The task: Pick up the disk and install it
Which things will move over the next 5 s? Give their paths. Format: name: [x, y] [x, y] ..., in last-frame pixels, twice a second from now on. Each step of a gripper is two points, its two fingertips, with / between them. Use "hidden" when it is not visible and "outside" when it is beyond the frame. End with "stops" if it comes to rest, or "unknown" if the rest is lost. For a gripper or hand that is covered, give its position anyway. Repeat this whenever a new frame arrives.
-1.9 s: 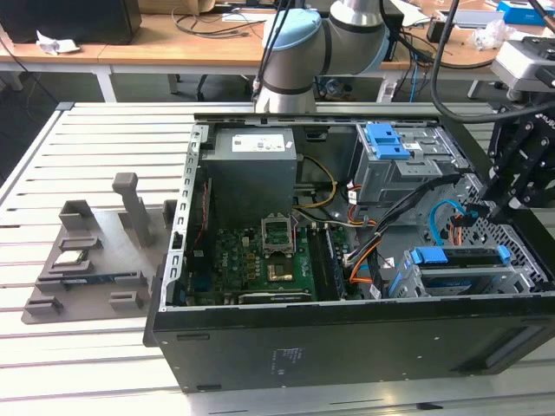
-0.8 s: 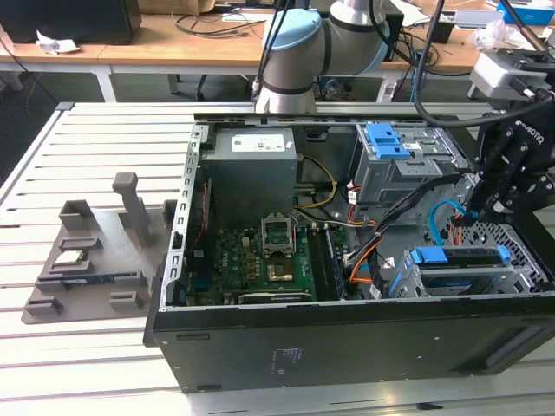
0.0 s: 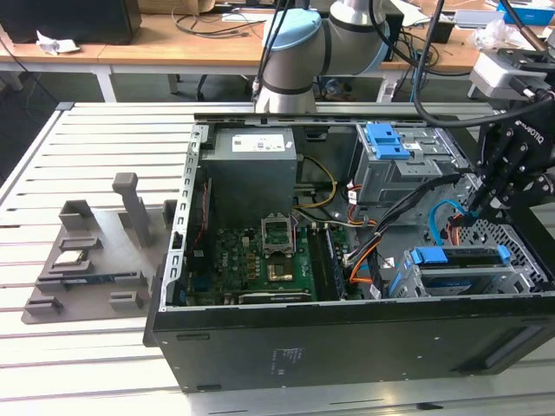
black SATA power connector: [460, 221] [460, 220] [470, 224] [477, 232] [482, 242] [481, 245] stops
black Robotiq gripper: [465, 211]/[470, 221] [465, 215]/[468, 222] [473, 223]/[476, 231] [477, 231]/[480, 239] [478, 240]/[481, 247] [476, 243]/[479, 250] [474, 245]/[478, 252] [473, 246]/[477, 253] [474, 246]/[478, 253] [475, 241]/[479, 248] [478, 227]/[484, 237]

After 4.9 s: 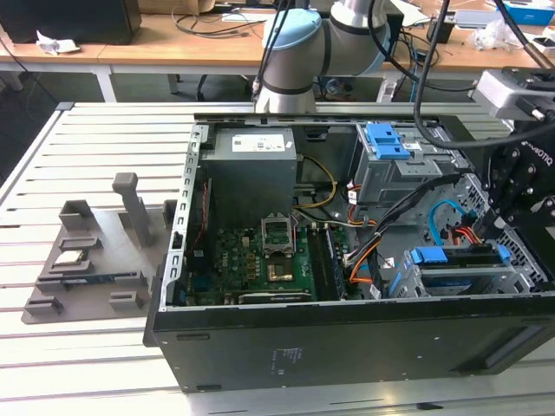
black Robotiq gripper: [476, 230]/[482, 239] [485, 218]/[492, 229] [489, 209]/[498, 223] [486, 205]/[496, 224] [476, 203]/[490, 224] [467, 208]/[481, 229] [461, 213]/[473, 233] [461, 219]/[471, 235] [462, 225]/[468, 237] [462, 231]/[466, 240] [460, 238]/[464, 246]

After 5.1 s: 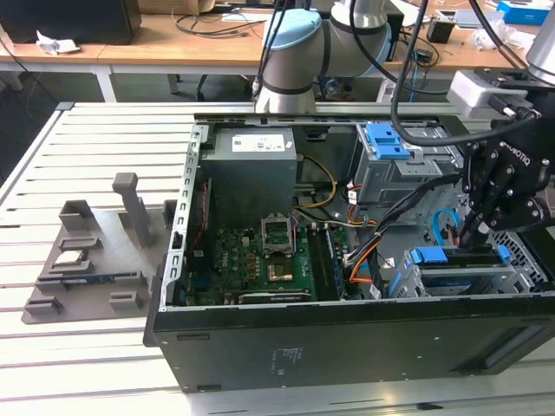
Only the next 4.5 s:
black Robotiq gripper: [460, 239]/[464, 247] [459, 241]/[463, 249] [459, 242]/[463, 250] [459, 243]/[463, 250] [458, 244]/[462, 251] [457, 244]/[462, 252] [459, 240]/[464, 248] [464, 230]/[470, 239] [470, 219]/[476, 229] [475, 209]/[482, 220]

